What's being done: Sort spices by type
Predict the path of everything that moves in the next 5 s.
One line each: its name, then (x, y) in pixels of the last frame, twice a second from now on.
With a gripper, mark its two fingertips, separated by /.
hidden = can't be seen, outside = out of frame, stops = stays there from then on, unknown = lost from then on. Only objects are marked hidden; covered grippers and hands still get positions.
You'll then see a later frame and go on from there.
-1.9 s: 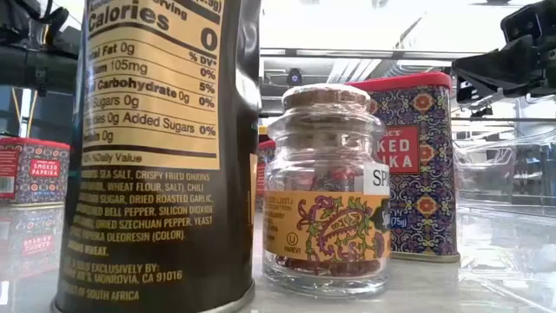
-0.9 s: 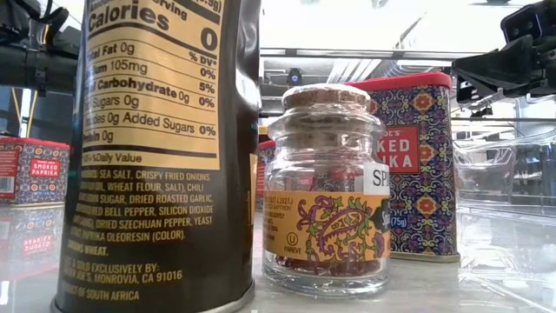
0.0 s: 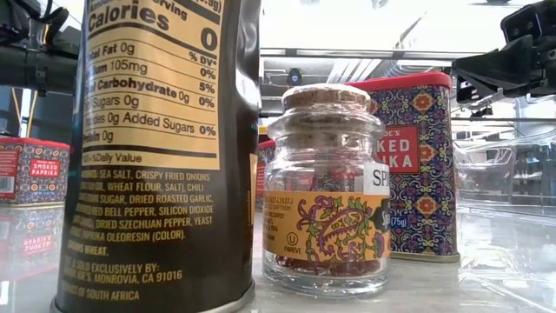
robot's left gripper: (145, 97)/(151, 80) (145, 97)/(151, 80) (145, 97)/(151, 80) (145, 87)/(149, 64) (161, 23)/outside outside (102, 71)/(116, 66) (96, 115)/(111, 114) (100, 114)/(112, 112) (100, 113)/(110, 109) (94, 118)/(94, 118)

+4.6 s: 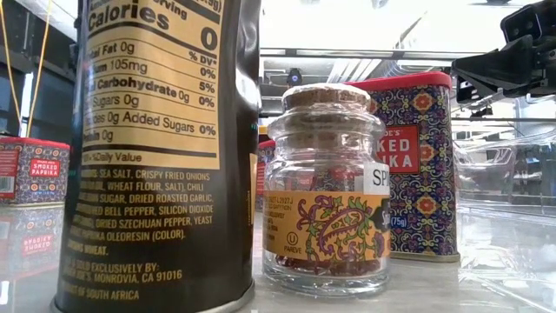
robot's left gripper: (93, 110)/(99, 107) (87, 128)/(87, 128) (108, 124)/(108, 124) (118, 143)/(118, 143) (176, 146)/(176, 146) (240, 136)/(240, 136) (294, 142)/(294, 142) (283, 121)/(283, 121) (226, 141)/(224, 141) (245, 164)/(229, 171) (241, 185)/(222, 193)

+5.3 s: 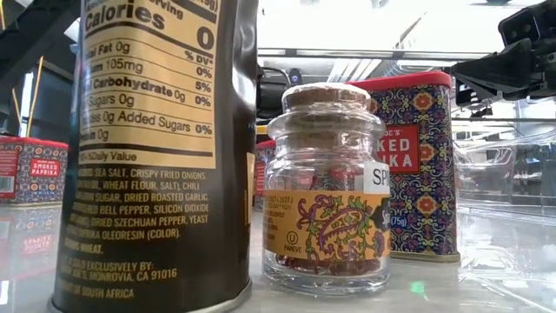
dark seasoning bottle with yellow lid: hidden hidden (253, 60) (267, 43) (267, 41) (262, 37) (258, 31) (254, 24) (260, 19) (273, 27) (340, 64)
robot's left gripper: (239, 193)/(222, 202) (242, 162)/(239, 162) (250, 92)/(248, 86) (269, 61)/(265, 53) (268, 64)/(264, 57) (259, 57)/(255, 52) (253, 51)/(248, 48) (256, 41)/(251, 37) (267, 30)/(263, 26) (260, 32)/(255, 28) (219, 43)/(215, 29)
robot's right gripper: (452, 74)/(451, 74) (452, 74)/(451, 74) (449, 76)/(449, 76) (446, 8)/(446, 8) outside outside/(306, 8) (269, 8)/(277, 21) outside/(268, 9) (259, 0)/(266, 9) (266, 8)/(271, 13) (332, 57)/(335, 58)

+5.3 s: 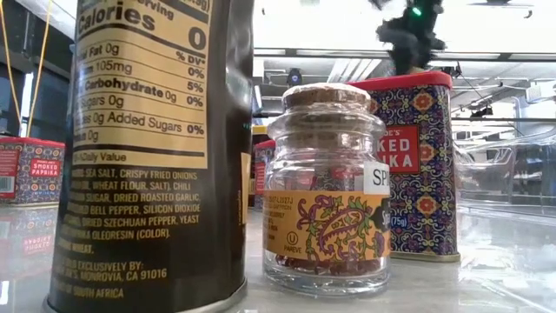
robot's left gripper: (207, 39)/(204, 18) (221, 36)/(223, 15) (222, 33)/(225, 13) (222, 33)/(225, 14) (222, 34)/(225, 16) (220, 40)/(223, 22) (219, 40)/(222, 23) (218, 26)/(223, 9) (206, 7)/outside (204, 14)/outside (204, 15)/outside
robot's right gripper: (401, 91)/(413, 90) (422, 141)/(440, 140) (415, 163)/(435, 162) (418, 163)/(439, 161) (415, 163)/(435, 161) (414, 162)/(439, 160) (412, 156)/(440, 154) (399, 111)/(425, 116) (325, 58)/(339, 78) (283, 117)/(304, 128) (279, 152)/(303, 157)

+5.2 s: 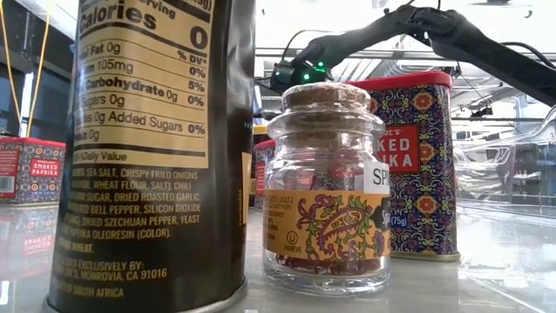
robot's left gripper: (204, 15)/outside (204, 16)/outside (203, 19)/outside (203, 19)/outside (202, 20)/(206, 1) (202, 21)/(206, 2) (202, 21)/(206, 2) (202, 21)/(206, 2) (202, 21)/(206, 2) (202, 30)/(205, 9) (206, 57)/(204, 32)
robot's right gripper: (278, 155)/(301, 160) (282, 164)/(300, 167) (293, 128)/(309, 131) (365, 107)/(379, 103) (392, 137)/(410, 137) (396, 142)/(415, 142) (397, 144)/(415, 143) (397, 158)/(416, 158) (390, 155)/(418, 156) (362, 102)/(385, 109) (301, 48)/(312, 74)

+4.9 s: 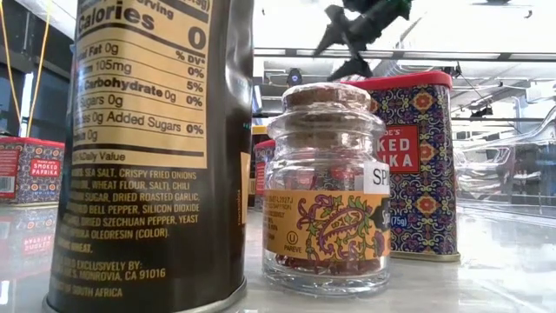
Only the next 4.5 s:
robot's left gripper: (208, 67)/(207, 45) (185, 25)/(189, 3) (181, 30)/(183, 9) (181, 30)/(184, 8) (180, 30)/(184, 9) (180, 31)/(184, 9) (179, 35)/(185, 16) (182, 40)/(189, 21) (187, 48)/(194, 31) (188, 50)/(195, 33)
robot's right gripper: (312, 57)/(325, 80) (271, 43)/(277, 71) (249, 121)/(265, 133) (246, 154)/(261, 161) (257, 155)/(266, 158) (318, 98)/(327, 99) (428, 123)/(448, 123) (433, 159)/(454, 158) (431, 164)/(459, 161) (429, 144)/(457, 141)

